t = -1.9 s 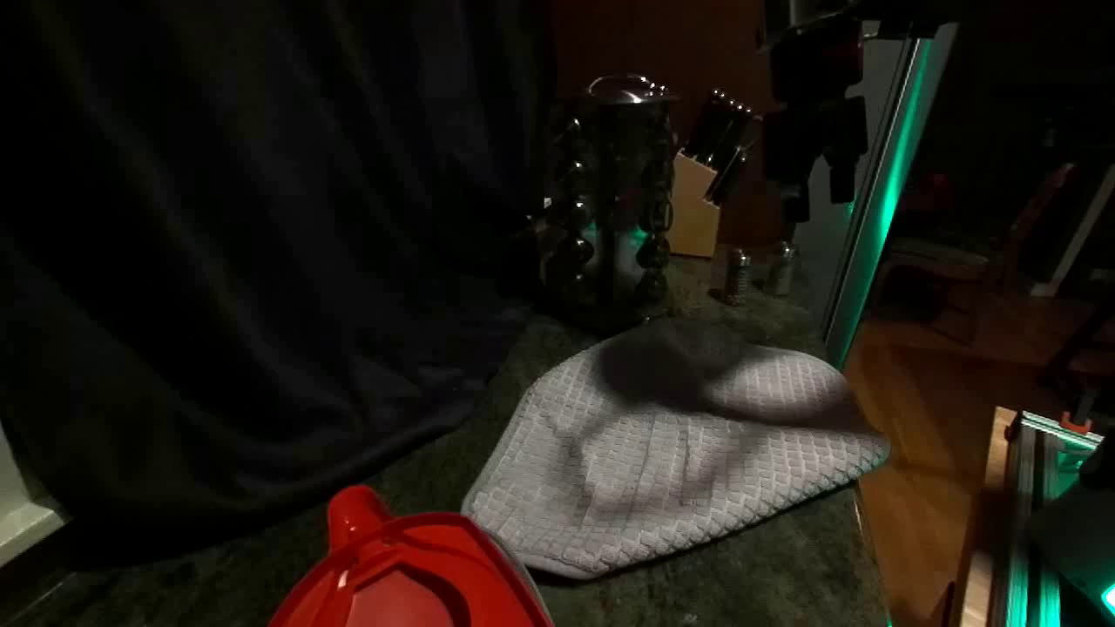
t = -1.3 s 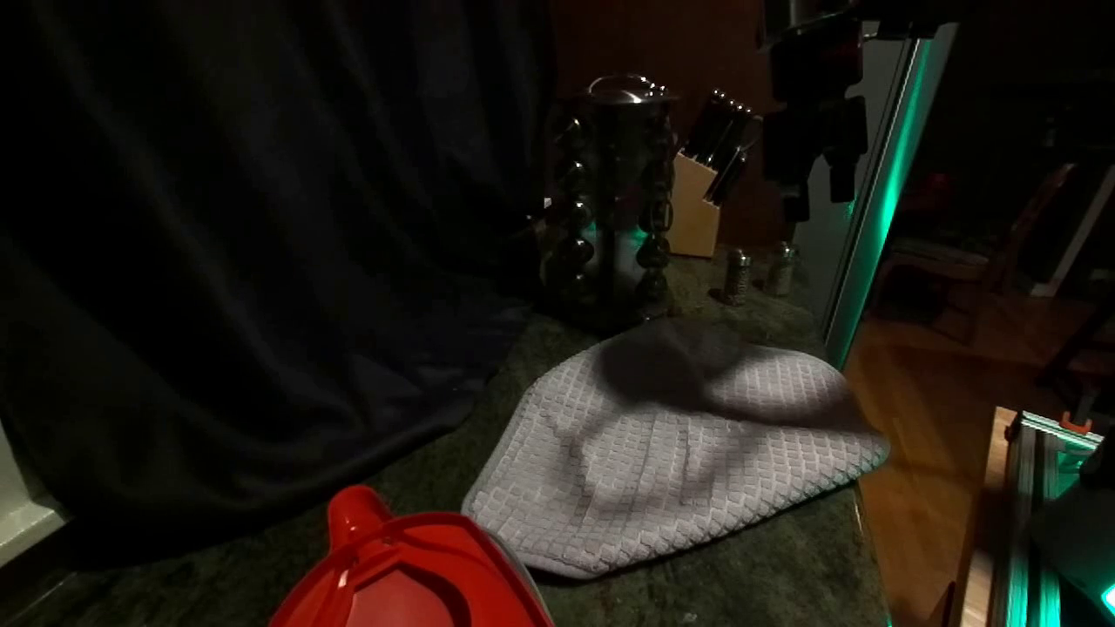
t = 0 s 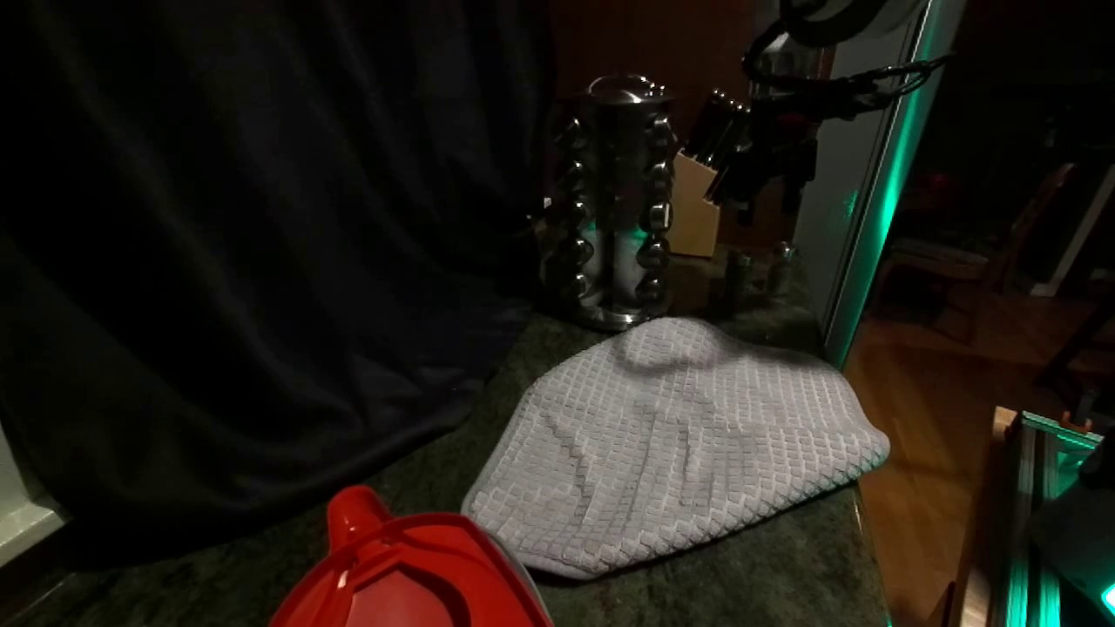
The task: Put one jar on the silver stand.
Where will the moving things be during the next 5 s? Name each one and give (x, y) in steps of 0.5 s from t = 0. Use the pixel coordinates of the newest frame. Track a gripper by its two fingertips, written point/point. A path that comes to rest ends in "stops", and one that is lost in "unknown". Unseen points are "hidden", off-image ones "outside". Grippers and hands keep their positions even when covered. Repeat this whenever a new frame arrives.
gripper: (787, 212)/(747, 224) (786, 218)/(746, 231) (774, 233)/(734, 245) (772, 239)/(731, 251) (776, 248)/(735, 259) (772, 250)/(731, 261) (770, 250)/(729, 260) (772, 252)/(730, 263) (765, 261)/(738, 268) (763, 261)/(737, 268) (763, 255)/(722, 265)

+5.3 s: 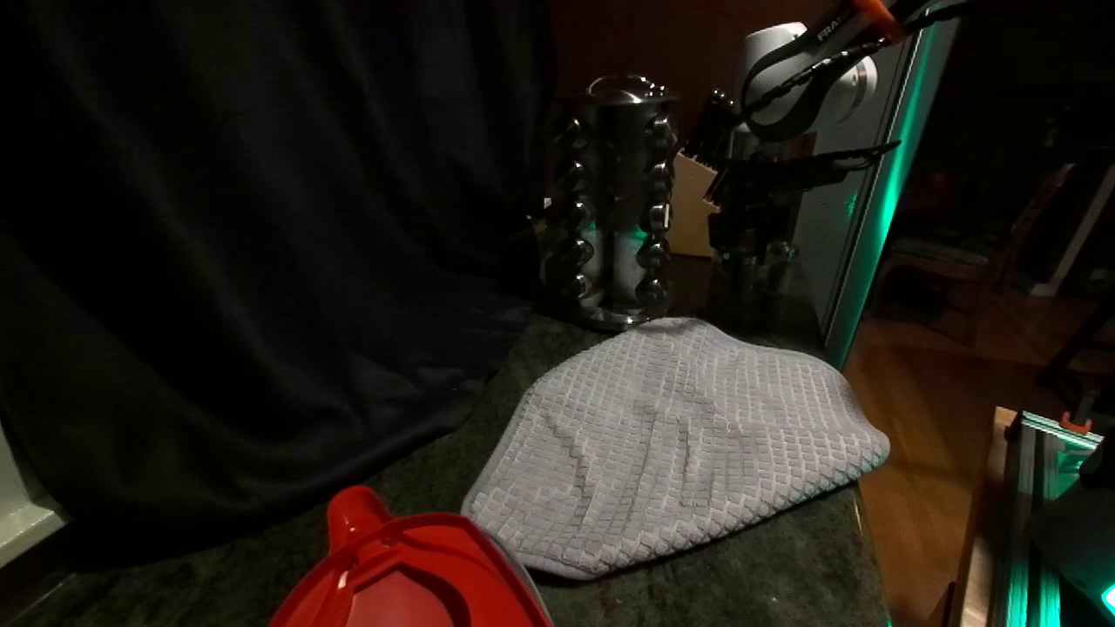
glass spice jar with silver lid: (737, 277) (737, 272) (735, 228) (731, 189) (723, 165) (712, 150) (699, 142) (687, 139) (681, 138) stops
gripper: (757, 262)/(728, 269) (752, 262)/(731, 267) (748, 218)/(727, 221) (749, 174)/(727, 173) (742, 147)/(719, 142) (728, 150)/(704, 141) (712, 143)/(690, 132) (696, 142)/(673, 129) (692, 150)/(669, 137) stops

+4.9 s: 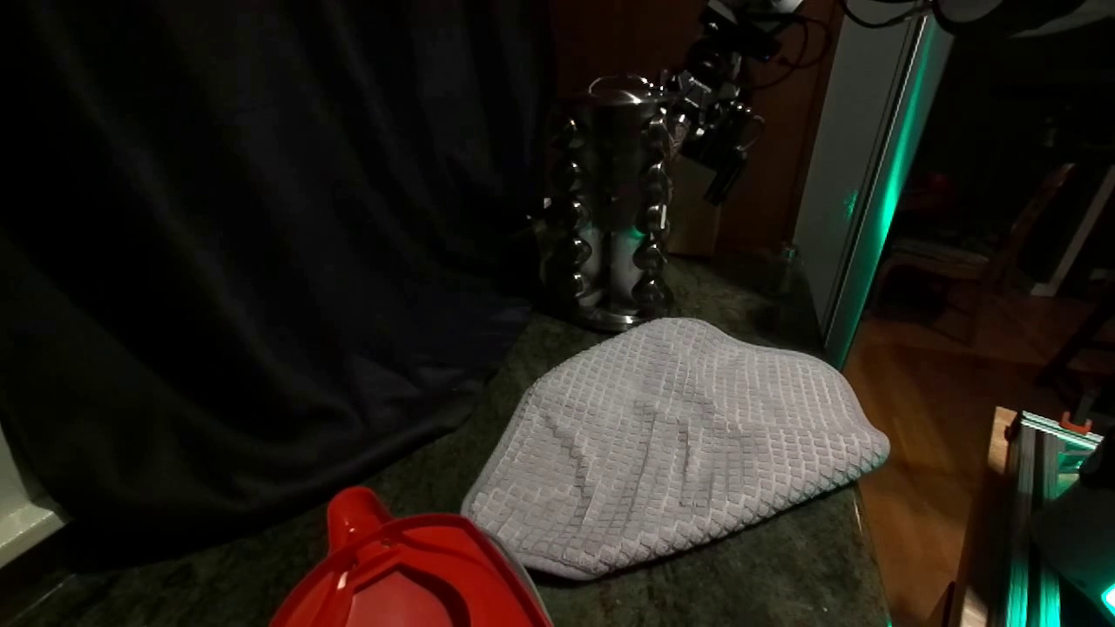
glass spice jar with silver lid: (674, 134) (675, 134) (676, 134) (677, 133) (679, 132) (685, 133) (691, 137) (697, 143) (709, 149) (721, 155) (721, 158)
gripper: (687, 146)/(663, 132) (687, 145)/(663, 132) (691, 144)/(666, 133) (690, 144)/(664, 133) (691, 143)/(665, 133) (699, 139)/(671, 132) (707, 140)/(678, 135) (709, 142)/(682, 136) (736, 147)/(708, 140) (745, 157)/(717, 148) (749, 153)/(723, 141)

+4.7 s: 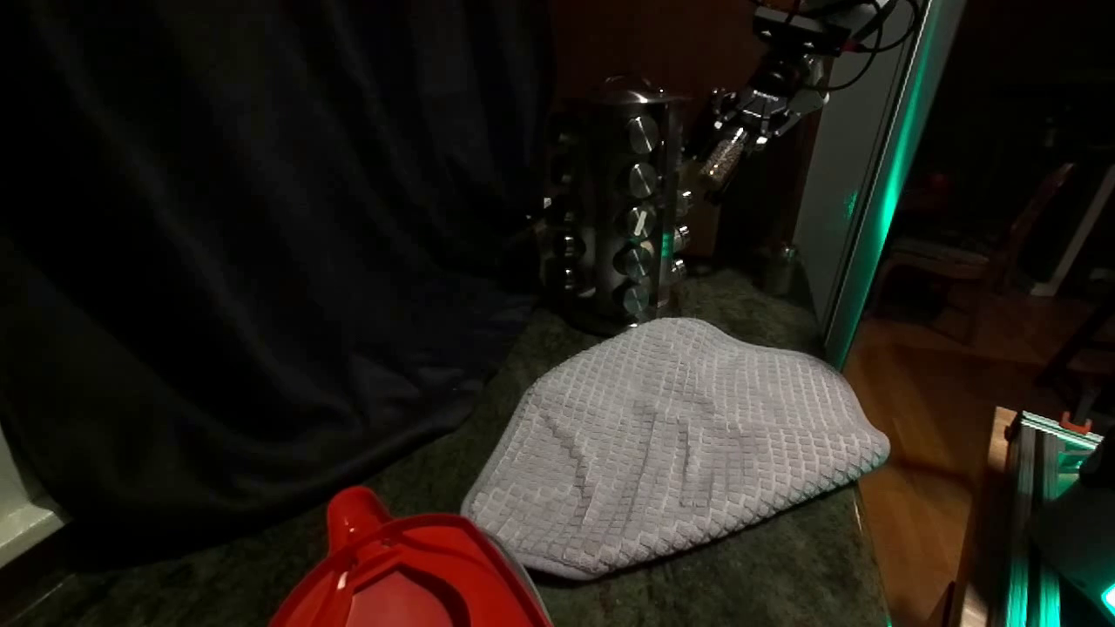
glass spice jar with silver lid: (725, 157) (720, 158) (715, 160) (710, 158) (706, 155) (702, 155) (698, 155) (696, 156) (695, 157) (691, 159) (683, 162)
gripper: (745, 158)/(718, 148) (750, 151)/(724, 139) (738, 162)/(713, 150) (731, 159)/(707, 146) (727, 159)/(703, 146) (722, 163)/(699, 151) (718, 162)/(696, 149) (715, 162)/(693, 150) (714, 163)/(691, 152) (712, 166)/(690, 155) (698, 172)/(677, 160)

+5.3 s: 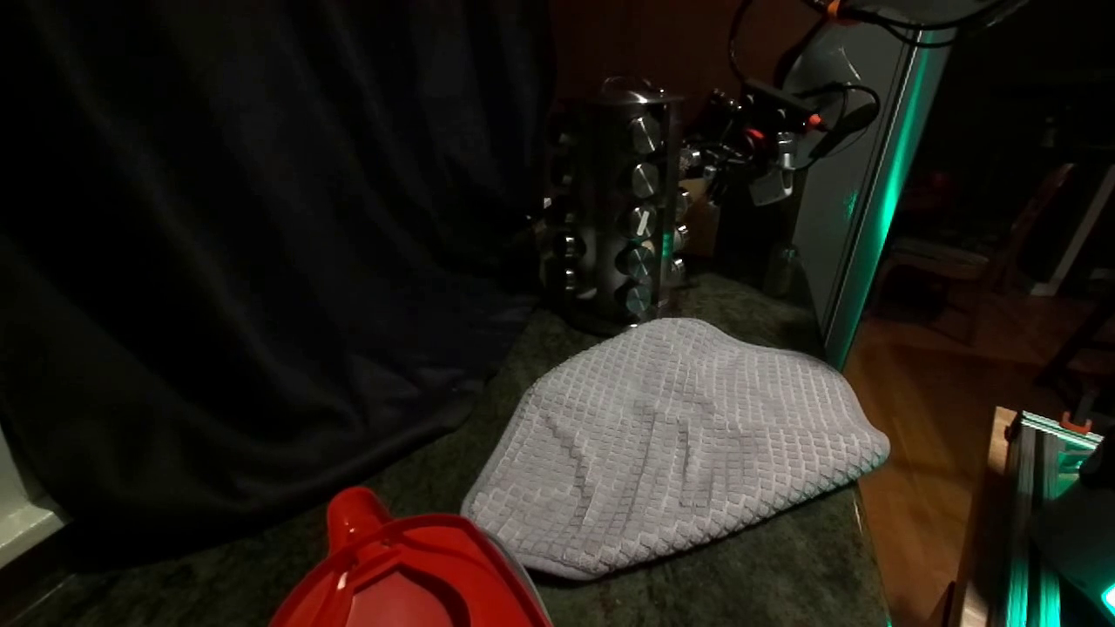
gripper: (689, 174)/(669, 161) (683, 175)/(664, 162) (683, 175)/(664, 162) (696, 175)/(663, 152) (705, 166)/(670, 139) (730, 161)/(688, 131) (756, 156)/(709, 124) (763, 152)/(718, 121) (774, 146)/(729, 117) (780, 137)/(740, 105) (784, 127)/(748, 93)

